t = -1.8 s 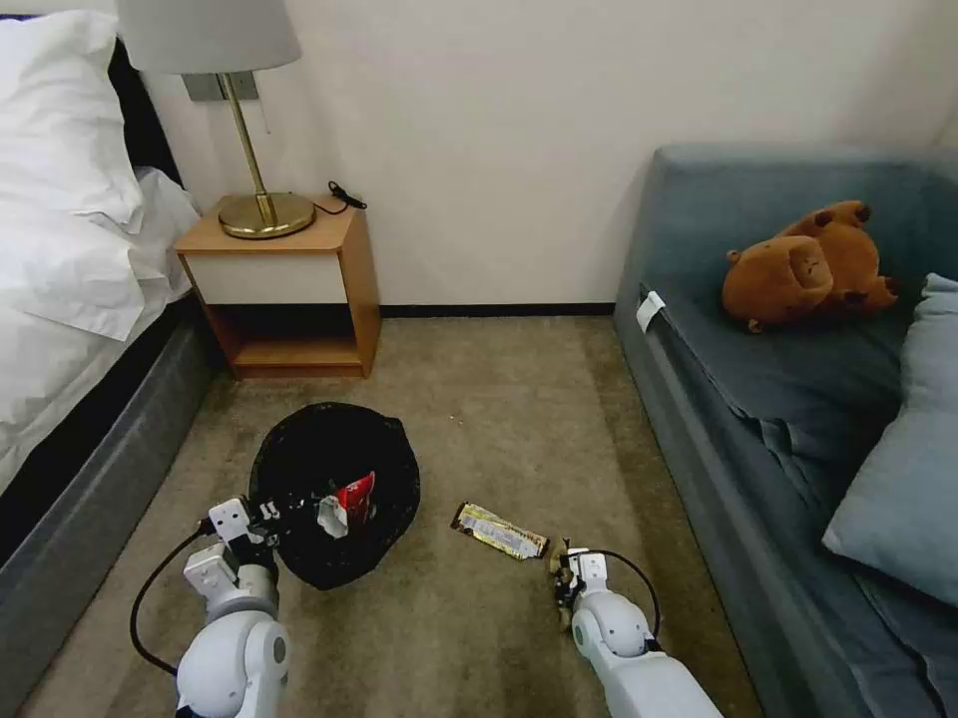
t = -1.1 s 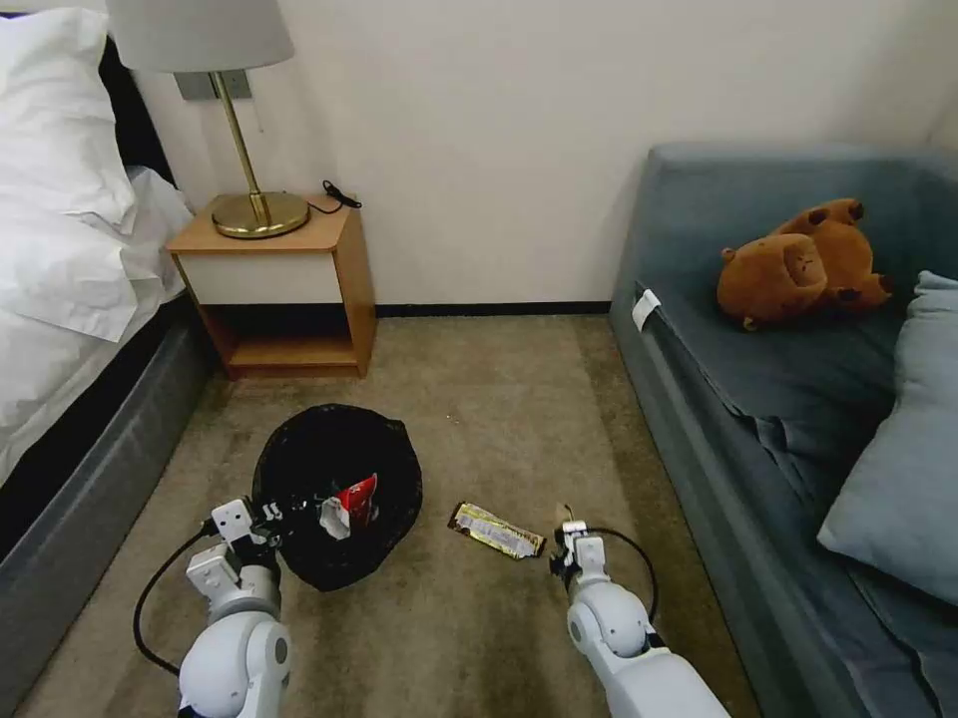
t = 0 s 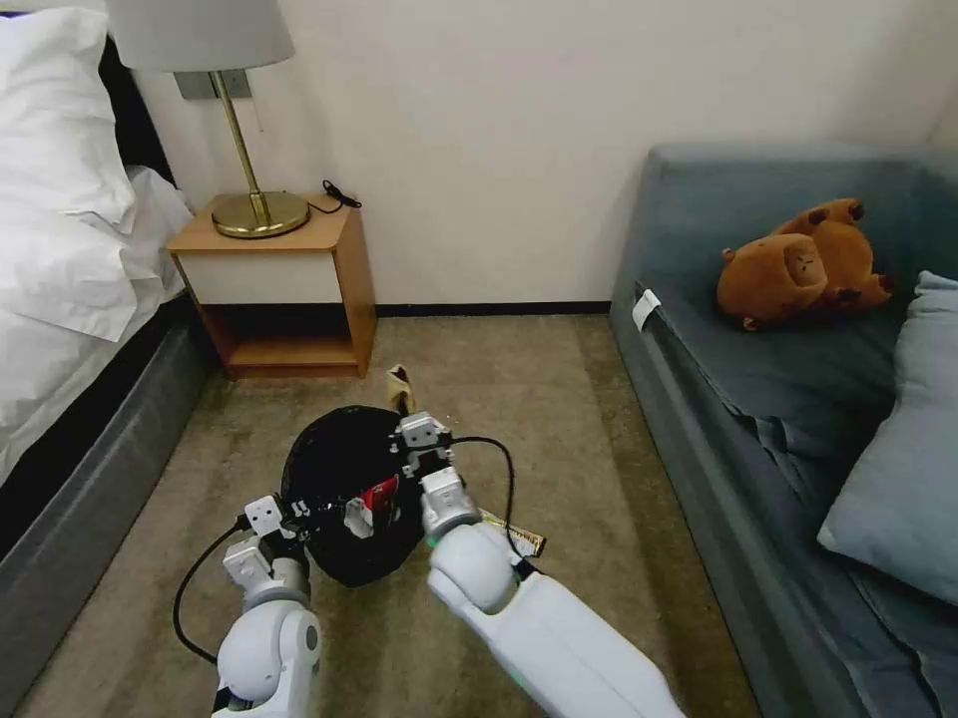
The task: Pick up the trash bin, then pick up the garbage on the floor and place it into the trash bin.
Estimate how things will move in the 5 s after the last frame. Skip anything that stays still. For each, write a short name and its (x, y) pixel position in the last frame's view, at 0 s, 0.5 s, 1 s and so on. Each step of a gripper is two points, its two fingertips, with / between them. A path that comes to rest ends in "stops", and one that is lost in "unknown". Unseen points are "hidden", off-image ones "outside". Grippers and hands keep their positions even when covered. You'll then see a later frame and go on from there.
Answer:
trash bin with black liner: (361, 495) (375, 493) (379, 492) (378, 491) (365, 487) (359, 480) (362, 478) stops
crumpled brown paper: (401, 398) (376, 430) (380, 477) (381, 511) (374, 504) (370, 498) stops
red wrapper: (380, 497) (388, 497) hidden hidden (400, 484) (398, 477) (401, 475) stops
robot's left gripper: (294, 493)/(295, 492) (311, 488)/(312, 488) (319, 488)/(320, 487) (315, 486)/(316, 486) (288, 485)/(289, 484) (289, 474)/(290, 473) (286, 476)/(287, 475) (297, 473)/(298, 473) stops
robot's right gripper: (401, 401)/(401, 401) (380, 430)/(370, 433) (402, 431)/(360, 448) (414, 428)/(355, 453) (497, 363)/(442, 381) (507, 431)/(464, 455) (504, 481)/(470, 511) (512, 496)/(479, 526) (507, 506)/(475, 537) (515, 521)/(483, 552) (509, 530)/(485, 554)

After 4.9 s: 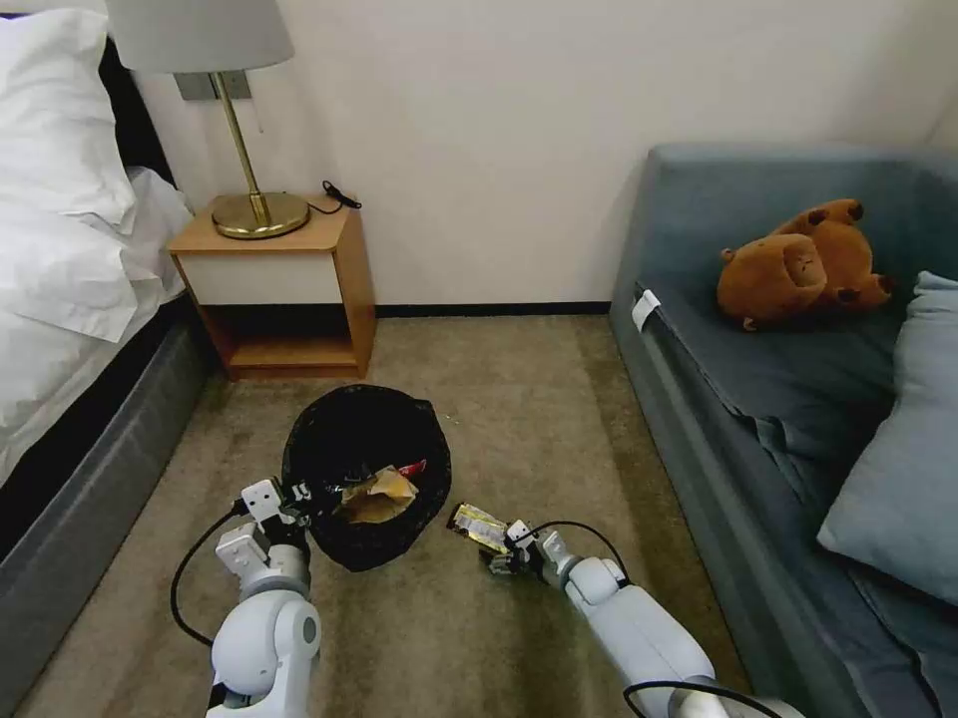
trash bin with black liner: (367, 477) (367, 477) (367, 477) (367, 478) (367, 478) (370, 482) (377, 486) (382, 489) (385, 488) stops
crumpled brown paper: (377, 497) (377, 497) (377, 497) (377, 497) (377, 498) (380, 501) (386, 507) (390, 510) stops
long yellow snack wrapper: (494, 533) (492, 530) (489, 528) (508, 474) (526, 420) (487, 398) (411, 399) (368, 405) (376, 419) (384, 433) (388, 445)
robot's left gripper: (296, 474)/(297, 474) (297, 472)/(299, 472) (295, 474)/(297, 474) (294, 476)/(296, 476) (294, 475)/(296, 475) (305, 485)/(306, 484) (310, 489)/(311, 488) (318, 483)/(319, 482) stops
robot's right gripper: (511, 528)/(484, 555) (504, 535)/(490, 549) (501, 539)/(500, 539) (511, 524)/(511, 524) (536, 446)/(536, 446) (519, 363)/(519, 363) (406, 390)/(406, 390) (383, 441)/(382, 441) (401, 458)/(400, 458) (413, 452)/(390, 464) (426, 449)/(376, 479)

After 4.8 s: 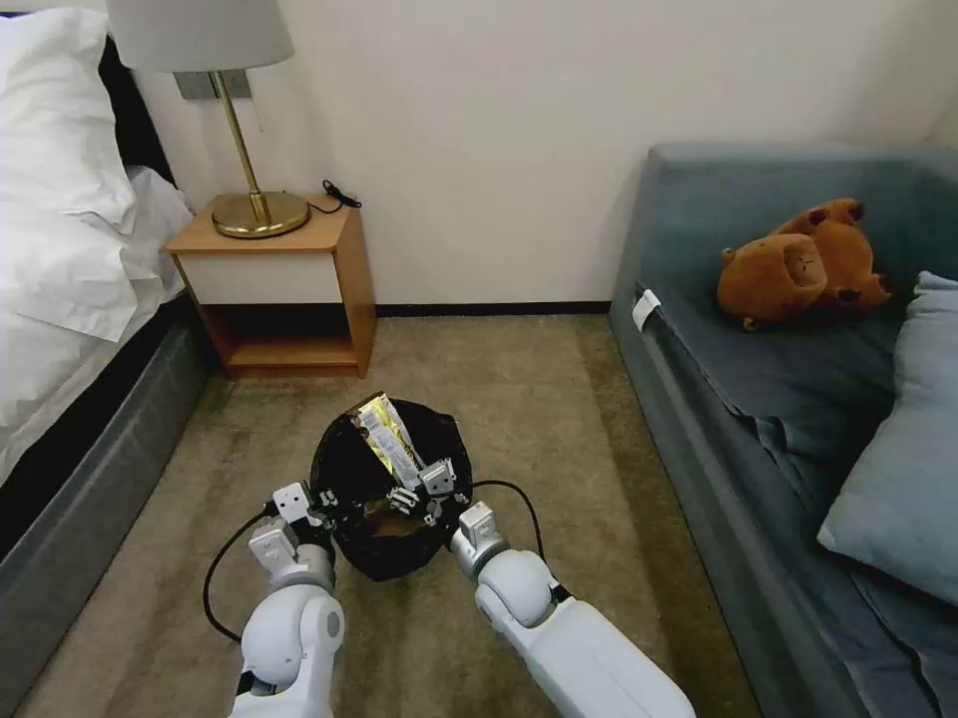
trash bin with black liner: (391, 488) (387, 492) (379, 491) (376, 492) (374, 494) (343, 468) (315, 461) (300, 474) stops
crumpled brown paper: (397, 512) (393, 515) (386, 513) (383, 515) (383, 516) (367, 488) (346, 467) (333, 473) stops
long yellow snack wrapper: (389, 441) (386, 451) (382, 456) (380, 461) (379, 464) (343, 443) (308, 437) (290, 451) stops
robot's left gripper: (323, 484)/(324, 484) (320, 490)/(321, 489) (311, 489)/(312, 489) (309, 490)/(310, 490) (308, 494)/(309, 493) (281, 488)/(282, 488) (259, 500)/(259, 499) (252, 513)/(252, 512) (246, 522)/(260, 498) (210, 486)/(249, 438) (287, 430)/(334, 428)
robot's right gripper: (422, 451)/(382, 473) (428, 440)/(375, 470) (500, 368)/(439, 386) (599, 413)/(537, 414) (589, 429)/(530, 431) (595, 435)/(535, 438) (605, 447)/(545, 452) (599, 455)/(539, 462) stops

